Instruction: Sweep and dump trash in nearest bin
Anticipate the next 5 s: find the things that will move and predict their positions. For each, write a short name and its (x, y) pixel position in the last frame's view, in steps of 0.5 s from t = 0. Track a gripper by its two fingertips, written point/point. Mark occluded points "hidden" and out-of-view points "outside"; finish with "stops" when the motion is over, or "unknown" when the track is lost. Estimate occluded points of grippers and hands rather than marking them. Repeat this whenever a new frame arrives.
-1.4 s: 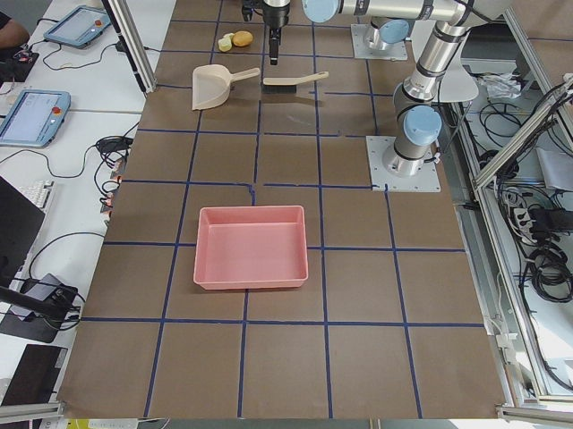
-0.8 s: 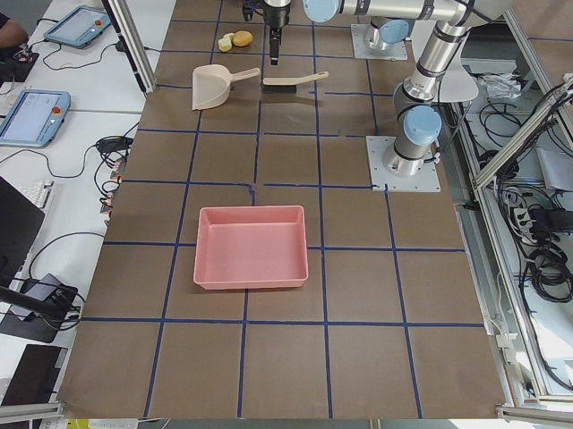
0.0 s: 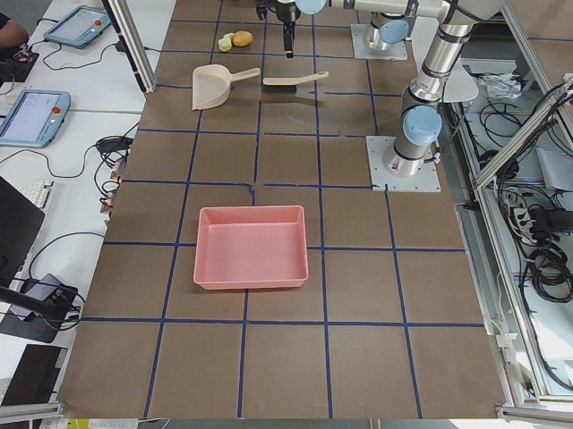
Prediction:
beige hand brush with black bristles: (290, 83) (290, 83) (290, 83) (290, 83) (290, 83) (290, 83) (290, 81) (289, 78) (287, 70) (276, 61) (258, 50)
robot's left gripper: (290, 58)/(291, 42) (306, 64)/(305, 49) (313, 76)/(314, 63) (315, 82)/(317, 69) (317, 84)/(319, 73) (318, 85)/(319, 75) (318, 84)/(319, 77) (318, 82)/(319, 78) (318, 73)/(318, 69) (310, 56)/(309, 51) (284, 41)/(284, 36)

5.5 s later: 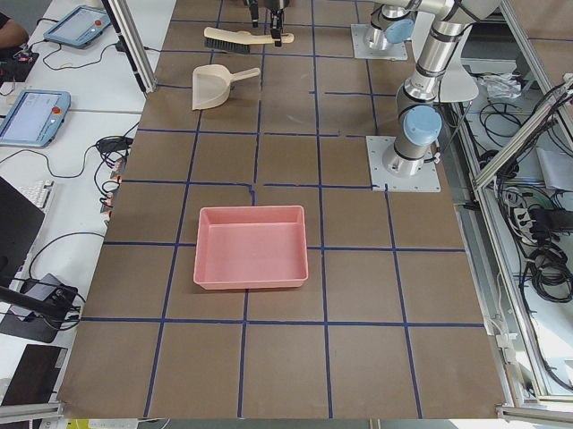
beige dustpan: (216, 85) (216, 85) (216, 85) (216, 85) (216, 85) (216, 85) (216, 85) (215, 83) (214, 72) (212, 48) (210, 24)
robot's right gripper: (255, 32)/(253, 20) (256, 60)/(254, 47) (251, 81)/(249, 68) (253, 80)/(252, 68) (254, 80)/(253, 68) (254, 81)/(253, 70) (253, 79)/(253, 73) (253, 78)/(253, 74) (250, 68)/(249, 64) (246, 33)/(245, 29) outside

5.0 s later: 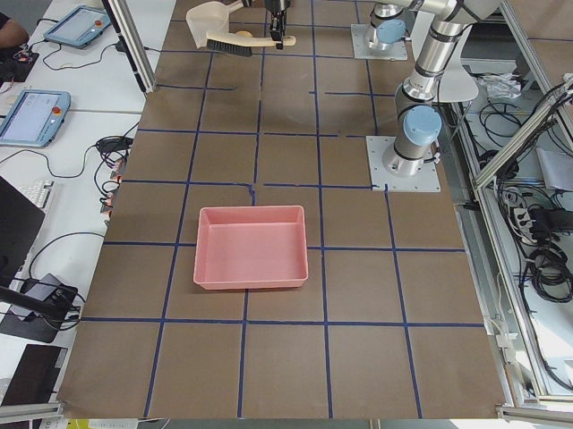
beige hand brush with black bristles: (244, 43) (244, 42) (241, 40) (238, 38) (234, 35) (233, 36) (233, 38) (237, 41) (241, 44) stops
beige dustpan: (209, 21) (222, 3) (227, 4) (232, 8) (236, 12) (236, 15) (235, 17) stops
robot's left gripper: (281, 50)/(282, 44) (281, 49)/(282, 44) (281, 49)/(282, 44) (280, 50)/(281, 45) (272, 44)/(274, 39) (265, 42)/(268, 39) (255, 43)/(258, 40) (261, 39)/(261, 36) (273, 45)/(273, 42) (272, 43)/(271, 40) (268, 42)/(266, 39)

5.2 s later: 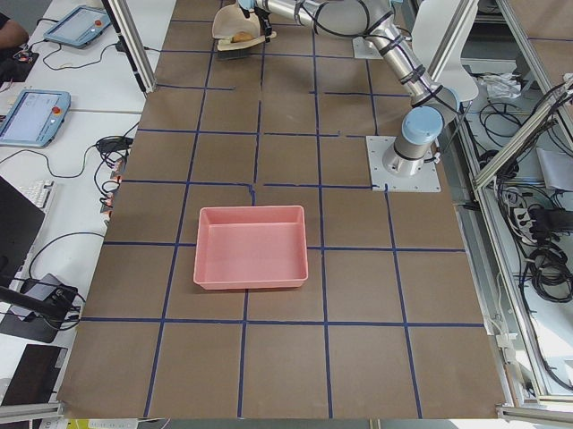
beige hand brush with black bristles: (241, 46) (243, 35) (246, 24) (248, 15) (248, 16) (248, 18) (248, 23) (249, 29) (249, 33) (249, 28) (252, 27)
orange-brown potato-like lump: (242, 38) (243, 33) (244, 27) (246, 23) (247, 26) (249, 28) (249, 27) (249, 25) (249, 23) (248, 20) (248, 17)
yellow sponge chunk: (225, 43) (229, 39) (232, 35) (236, 32) (238, 35) (240, 37) (240, 35) (239, 32) (239, 29) (238, 24) (237, 21)
small pale yellow food piece: (229, 38) (230, 32) (230, 26) (230, 22) stops
robot's left gripper: (268, 42)/(267, 40) (272, 41)/(271, 38) (274, 28)/(275, 24) (274, 23)/(276, 20) (276, 24)/(277, 21) (278, 22)/(278, 19) (278, 32)/(277, 29) (278, 38)/(277, 35) (278, 35)/(277, 31) (280, 31)/(281, 27) (280, 32)/(281, 28)

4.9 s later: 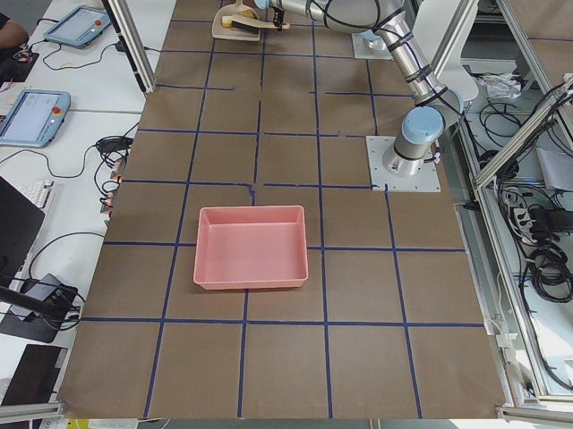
beige hand brush with black bristles: (250, 24) (261, 39) (272, 53) (288, 72) (291, 78) (292, 83) stops
robot's left gripper: (280, 31)/(281, 27) (279, 35)/(280, 31) (286, 49)/(286, 45) (319, 72)/(319, 69) (322, 80)/(321, 76) (322, 82)/(322, 78) (322, 83)/(322, 79) (323, 83)/(322, 79) (323, 84)/(322, 79) (322, 86)/(321, 78) (313, 79)/(311, 65)

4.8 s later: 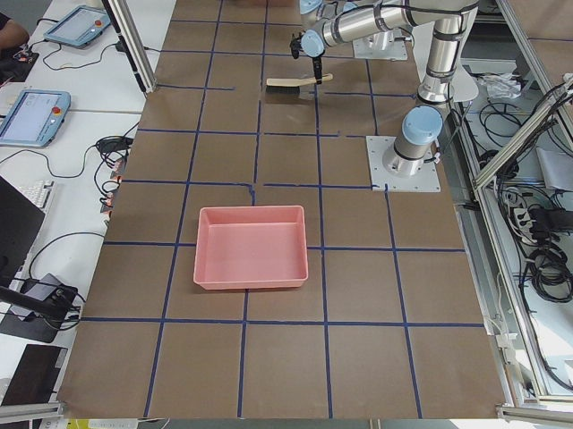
robot's left gripper: (320, 84)/(319, 73) (300, 70)/(298, 56) (281, 58)/(282, 41) (271, 56)/(277, 40) stops
robot's right gripper: outside outside outside outside outside outside outside outside outside outside (238, 8)/(237, 4)

